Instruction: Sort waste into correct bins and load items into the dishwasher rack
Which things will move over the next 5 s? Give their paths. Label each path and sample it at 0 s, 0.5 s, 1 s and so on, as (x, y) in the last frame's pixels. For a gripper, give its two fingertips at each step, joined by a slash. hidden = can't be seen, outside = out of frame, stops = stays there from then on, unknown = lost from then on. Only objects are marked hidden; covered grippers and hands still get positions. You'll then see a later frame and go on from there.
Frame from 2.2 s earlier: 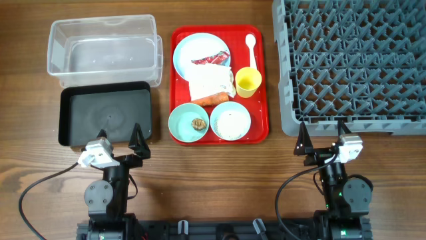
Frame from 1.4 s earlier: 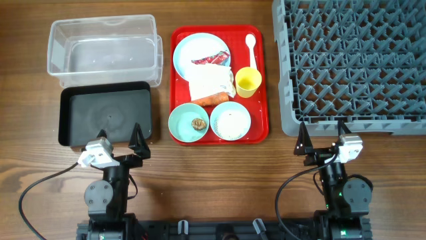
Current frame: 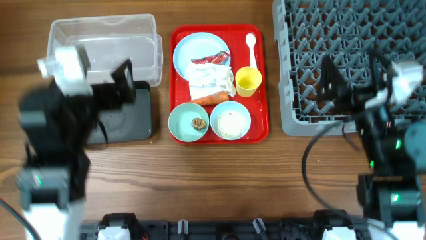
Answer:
green bowl: (188, 123) (188, 123) (188, 123) (187, 125) (184, 122) (178, 123) (145, 108) (131, 116) (122, 121) stops
brown food scrap: (198, 124) (198, 124) (198, 124) hidden hidden hidden (142, 115) (137, 119) (134, 122) stops
robot's left gripper: (86, 63)/(128, 60) (171, 66)/(205, 71) (195, 131)/(223, 136) (190, 139)/(203, 142) (197, 135)/(201, 136) (192, 131)/(193, 131) (147, 94)/(147, 94) (107, 97)/(107, 97) (139, 112)/(152, 109) (136, 111)/(145, 108) (142, 113)/(142, 113)
robot's right gripper: (322, 51)/(366, 43) (293, 44)/(327, 46) (292, 48)/(325, 50) (292, 50)/(324, 52) (293, 51)/(323, 52) (293, 51)/(323, 52) (294, 50)/(324, 51) (295, 50)/(325, 52) (295, 50)/(325, 52) (295, 51)/(325, 53) (295, 54)/(326, 56)

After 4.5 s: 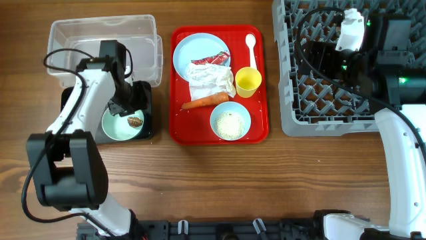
green bowl: (122, 121) (122, 119) (111, 116) (109, 101) (118, 99) (147, 81) (168, 89) (184, 115) (189, 122) stops
brown food scrap: (134, 122) (134, 120) (109, 123) hidden hidden (104, 139) hidden hidden hidden (104, 139) (104, 139)
robot's left gripper: (136, 111)/(145, 108) (142, 113)/(142, 113) (126, 103)/(126, 103) (109, 93)/(109, 93) (112, 88)/(112, 88) (115, 68)/(115, 68) (198, 105)/(198, 105) (208, 115)/(208, 115) (204, 105)/(222, 108) (245, 123)/(253, 131) (249, 130)/(249, 130)
robot's right gripper: (295, 51)/(325, 53) (295, 54)/(326, 56) (295, 54)/(326, 57) (296, 52)/(326, 54) (296, 52)/(328, 54) (295, 52)/(329, 54) (295, 54)/(329, 56) (294, 55)/(329, 58) (294, 56)/(328, 58) (296, 56)/(331, 59) (297, 56)/(332, 59)

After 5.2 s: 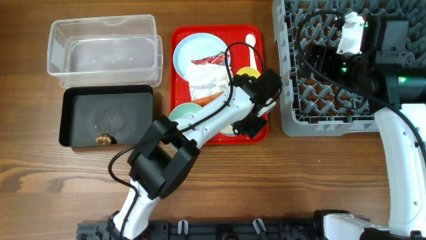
light blue bowl: (231, 117) (191, 115) (151, 112) (125, 106) (121, 95) (120, 93) (159, 87) (217, 92) (228, 111) (229, 115) (229, 117)
white rice: (230, 122) (188, 124) (145, 126) (119, 126) (117, 123) stops
robot's left gripper: (246, 132)/(246, 132) (215, 101)/(215, 101) (143, 93)/(143, 93) (124, 97)/(124, 97) (116, 82)/(116, 82) (115, 81)/(115, 81) (164, 84)/(164, 84) (240, 104)/(240, 104) (243, 124)/(243, 124) (233, 117)/(246, 126) (172, 26)/(209, 32)
robot's right gripper: (298, 56)/(333, 59) (298, 56)/(333, 59) (298, 56)/(333, 59) (298, 56)/(333, 59) (298, 57)/(333, 60) (298, 57)/(333, 60) (298, 55)/(333, 58) (298, 56)/(333, 59) (298, 56)/(333, 59) (299, 49)/(334, 52) (299, 36)/(335, 38)

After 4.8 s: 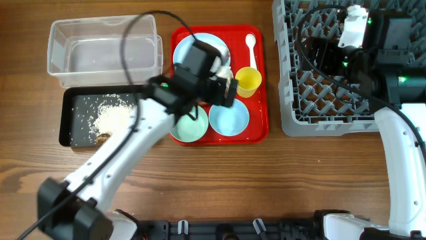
white crumpled napkin: (210, 80) (210, 80) (210, 79) (210, 78) (210, 77) (206, 61) (152, 29) (121, 29) (108, 45) (100, 55) (98, 56)
white crumpled napkin: (212, 82) (212, 82) (212, 81) (212, 80) (212, 79) (209, 62) (156, 28) (126, 25) (122, 32) (127, 41) (132, 53)
red wrapper: (212, 59) (212, 59) hidden hidden hidden (184, 76) stops
robot's left gripper: (201, 75)/(234, 85) (174, 14)/(207, 25) (196, 62)/(221, 75) (210, 74)/(216, 77) (213, 70)/(217, 72) (212, 51)/(212, 51) (151, 21)/(151, 21) (118, 21)/(118, 21) (99, 33)/(99, 33) (100, 44)/(130, 38) (108, 43)/(131, 38)
robot's right gripper: (298, 45)/(333, 47) (298, 42)/(334, 44) (297, 50)/(332, 53) (297, 50)/(332, 53) (297, 50)/(332, 53) (297, 51)/(332, 54) (297, 49)/(332, 53) (297, 49)/(332, 53) (297, 50)/(332, 54) stops

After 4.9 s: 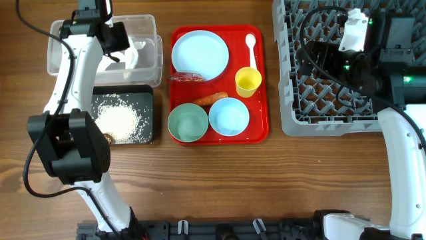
white crumpled napkin: (132, 53) hidden hidden hidden (139, 58) stops
red wrapper: (186, 77) (186, 77) (184, 77) (182, 77) (181, 77) hidden (84, 55) stops
robot's left gripper: (111, 42)/(121, 40) (179, 52)/(202, 66) (188, 69)/(206, 85) (190, 72)/(199, 79) (188, 52)/(188, 52) (104, 30)/(115, 29) (119, 31)/(153, 30) (180, 64)/(209, 76) (196, 82)/(215, 97) (199, 94)/(211, 104) (205, 98)/(208, 101)
robot's right gripper: (297, 53)/(332, 56) (297, 53)/(332, 56) (297, 54)/(332, 57) (297, 55)/(332, 58) (297, 54)/(332, 58) (297, 54)/(332, 57) (297, 54)/(332, 58) (293, 56)/(327, 61) (293, 59)/(326, 63) stops

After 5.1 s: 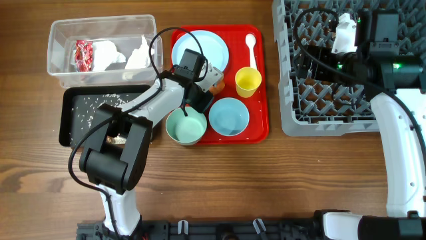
light blue bowl: (229, 117) (229, 117) (229, 117) (229, 117) (229, 117) (229, 117) (229, 117) (230, 116) (252, 89) (326, 2) hidden
orange carrot: (206, 95) (197, 76) (115, 115) (121, 116) hidden (120, 116) stops
robot's left gripper: (205, 98)/(208, 101) (188, 82)/(193, 84) (114, 120)/(118, 117) (111, 125)/(125, 113) (135, 95)/(163, 90) (199, 96)/(229, 109) (147, 88)/(177, 82) stops
robot's right gripper: (293, 60)/(326, 65) (293, 60)/(326, 65) (293, 61)/(326, 65) (293, 61)/(326, 65) (290, 59)/(323, 63) (271, 64)/(302, 65) (243, 101)/(260, 101) (246, 112)/(252, 112) (262, 84)/(262, 84) outside outside

